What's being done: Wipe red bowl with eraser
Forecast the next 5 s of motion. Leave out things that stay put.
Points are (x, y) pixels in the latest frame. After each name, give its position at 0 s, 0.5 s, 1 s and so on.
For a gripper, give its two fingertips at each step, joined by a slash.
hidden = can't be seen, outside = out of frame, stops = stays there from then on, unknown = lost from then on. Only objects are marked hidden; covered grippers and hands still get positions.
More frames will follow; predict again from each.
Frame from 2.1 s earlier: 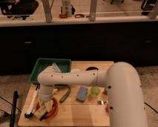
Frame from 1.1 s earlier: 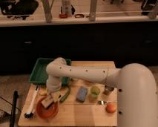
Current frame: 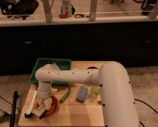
beige and black eraser: (40, 112) (47, 110) (49, 104) (44, 102) (42, 106) (45, 111) (48, 106) (45, 103) (46, 106) (46, 109) (45, 108)
robot's right gripper: (43, 108)/(42, 107) (49, 108)/(48, 107) (53, 99)/(53, 98) (46, 98)/(45, 98) (43, 105)/(42, 104) (47, 108)/(46, 107) (52, 102)/(51, 101) (46, 99)/(46, 99) (44, 104)/(43, 104) (51, 105)/(50, 104) (50, 102)/(49, 102)

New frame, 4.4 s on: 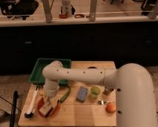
robot's right gripper: (49, 106)/(48, 105) (51, 102)/(50, 102) (48, 103)/(47, 103) stops

